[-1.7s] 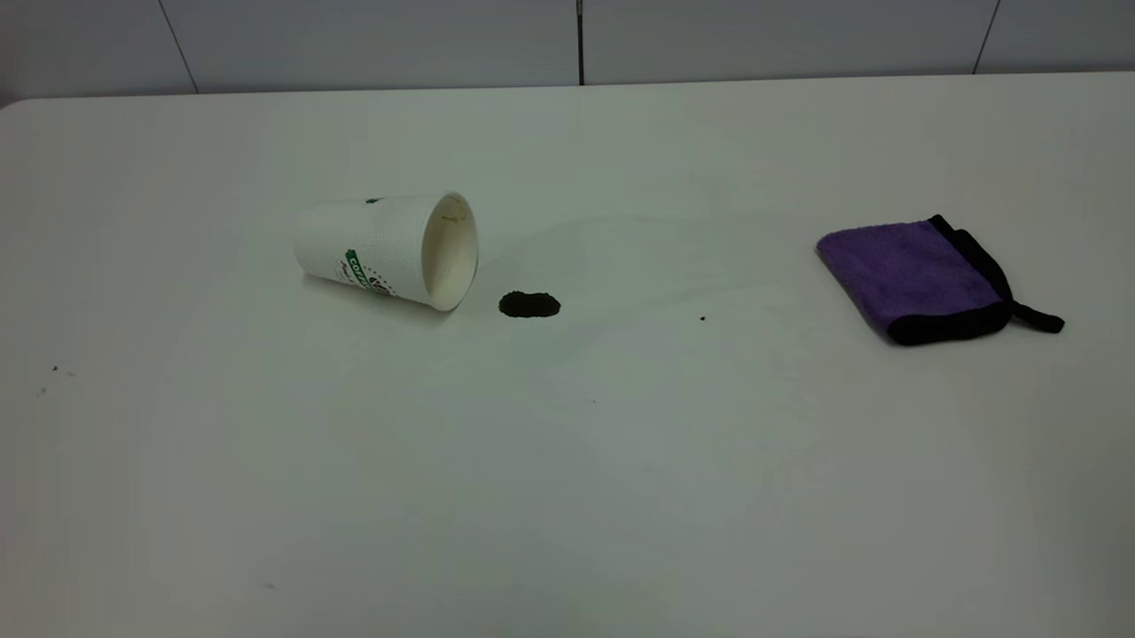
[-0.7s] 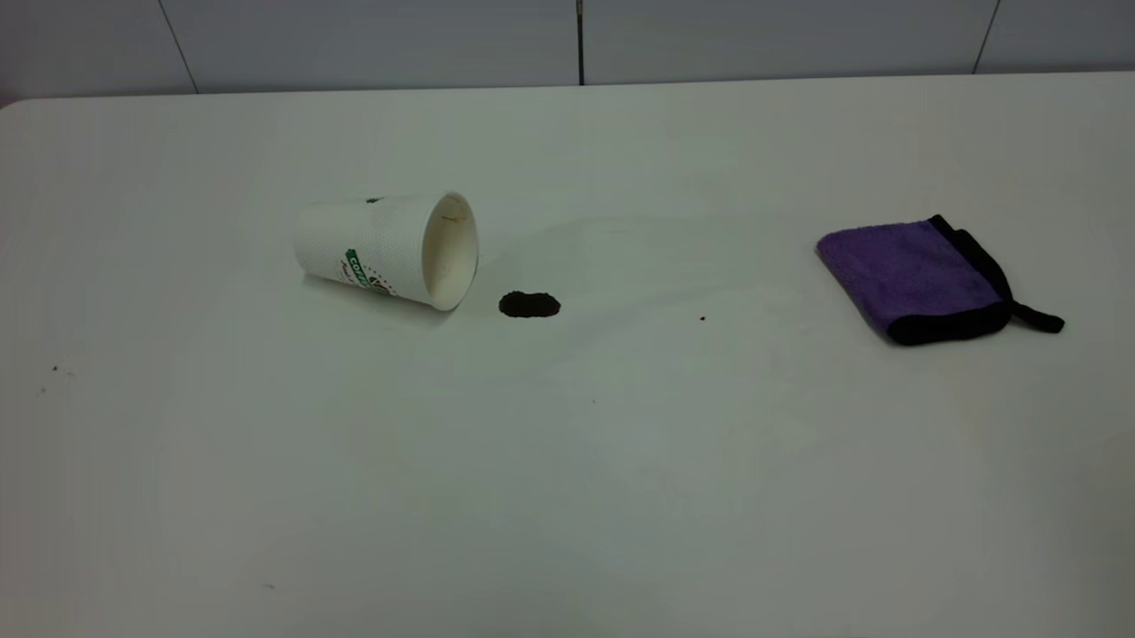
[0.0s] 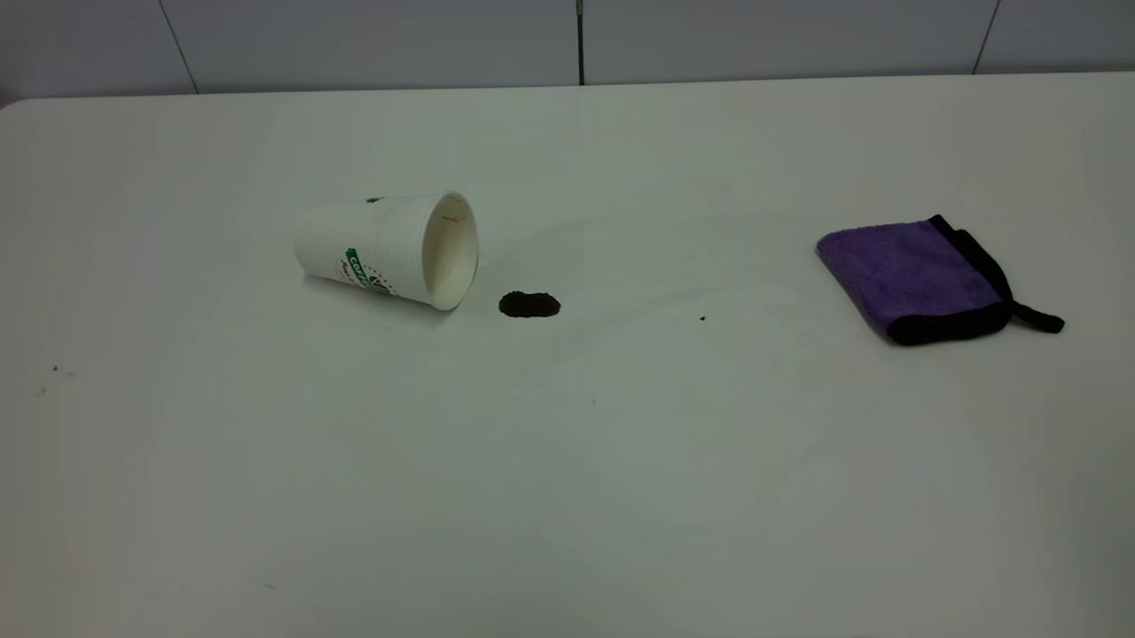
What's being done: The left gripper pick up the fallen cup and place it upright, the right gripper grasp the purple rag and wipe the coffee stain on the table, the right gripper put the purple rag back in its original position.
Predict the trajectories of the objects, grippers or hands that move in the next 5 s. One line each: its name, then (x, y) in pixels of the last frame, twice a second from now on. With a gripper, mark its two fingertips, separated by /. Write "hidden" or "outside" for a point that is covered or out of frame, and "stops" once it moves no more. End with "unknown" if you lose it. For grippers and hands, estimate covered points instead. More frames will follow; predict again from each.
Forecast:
white paper coffee cup: (387, 250) (387, 250) (387, 250) (387, 250) (384, 251) (380, 253) (367, 208) (382, 118) (352, 136) (362, 197) (362, 197)
robot's left gripper: outside outside outside (218, 41)/(317, 105) (389, 143)/(454, 205) (383, 194)/(435, 251) (329, 182)/(336, 189) (325, 52)/(326, 53) (303, 138)/(304, 138) (292, 163)/(337, 160) outside

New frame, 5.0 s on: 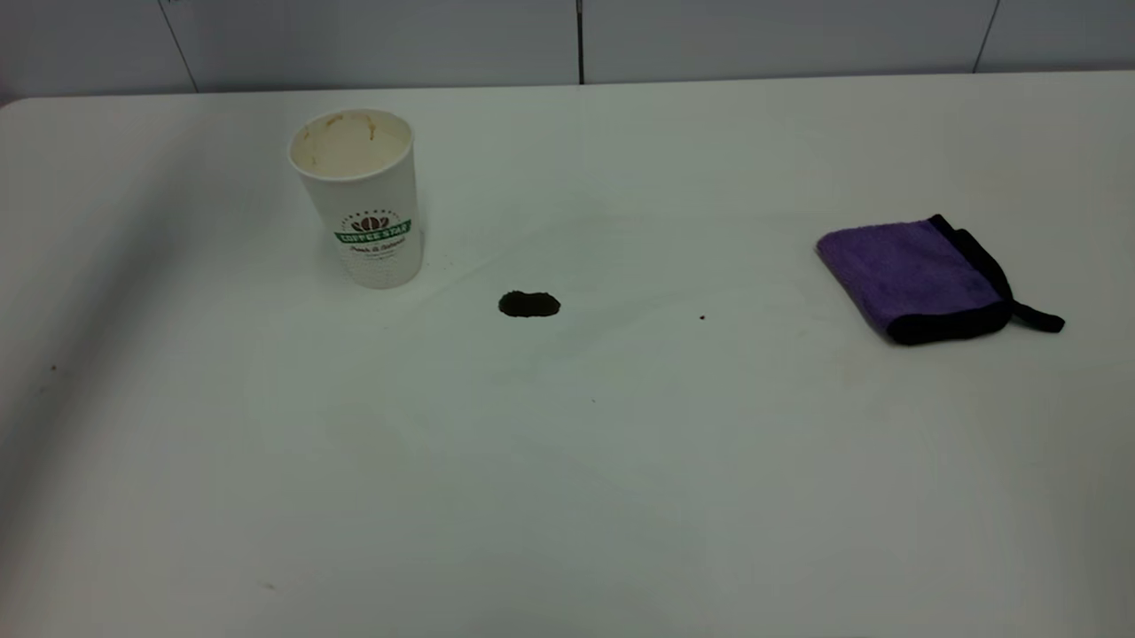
robot's right gripper: outside outside outside outside outside outside outside outside outside (1008, 95)/(1116, 79) (865, 230)/(942, 216)

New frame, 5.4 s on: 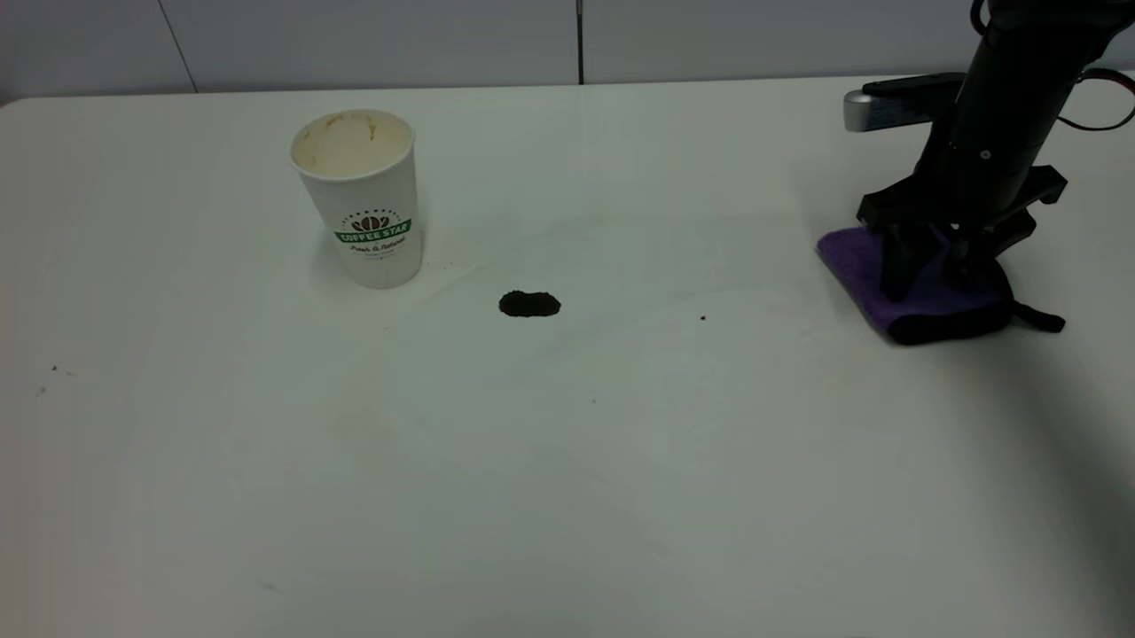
purple rag with black trim: (922, 280) (886, 277) (716, 181) (561, 245) (560, 291) (521, 308) (535, 271) (584, 276) (637, 284) (766, 252) (894, 239)
robot's right gripper: (864, 265)/(925, 254) (870, 272)/(877, 271) (675, 134)/(681, 134) (511, 223)/(517, 221) (518, 272)/(524, 270) (469, 301)/(474, 300) (485, 265)/(491, 265) (581, 277)/(587, 277) (542, 286)/(548, 285) (770, 243)/(776, 242) (862, 193)/(910, 187)

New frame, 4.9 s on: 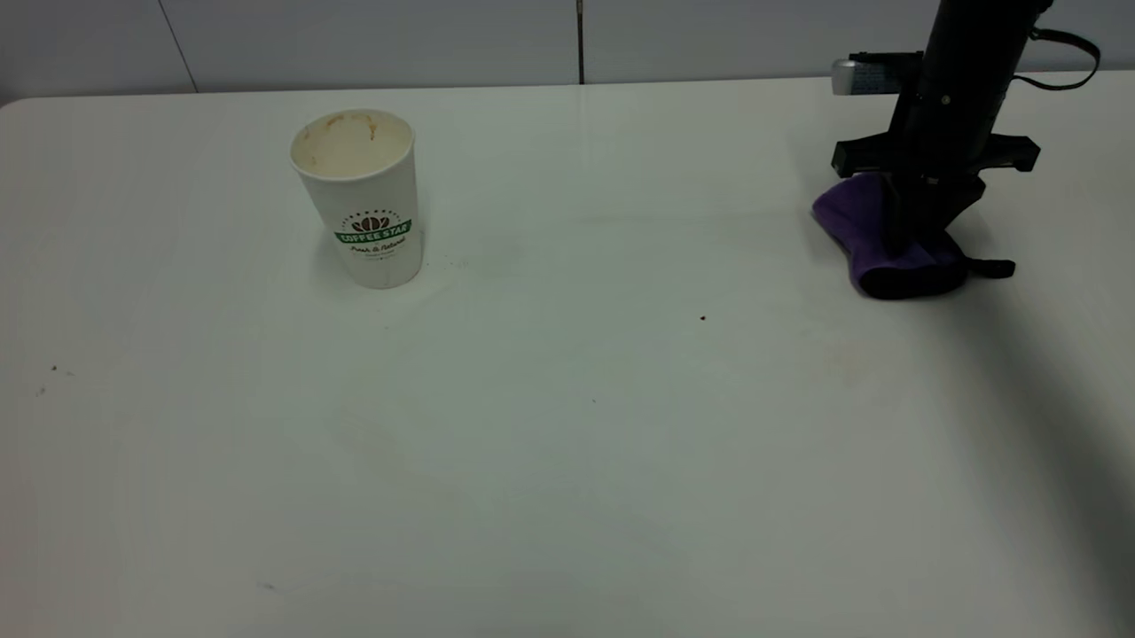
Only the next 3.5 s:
robot's right gripper: (860, 226)/(882, 225) outside outside outside outside outside outside outside

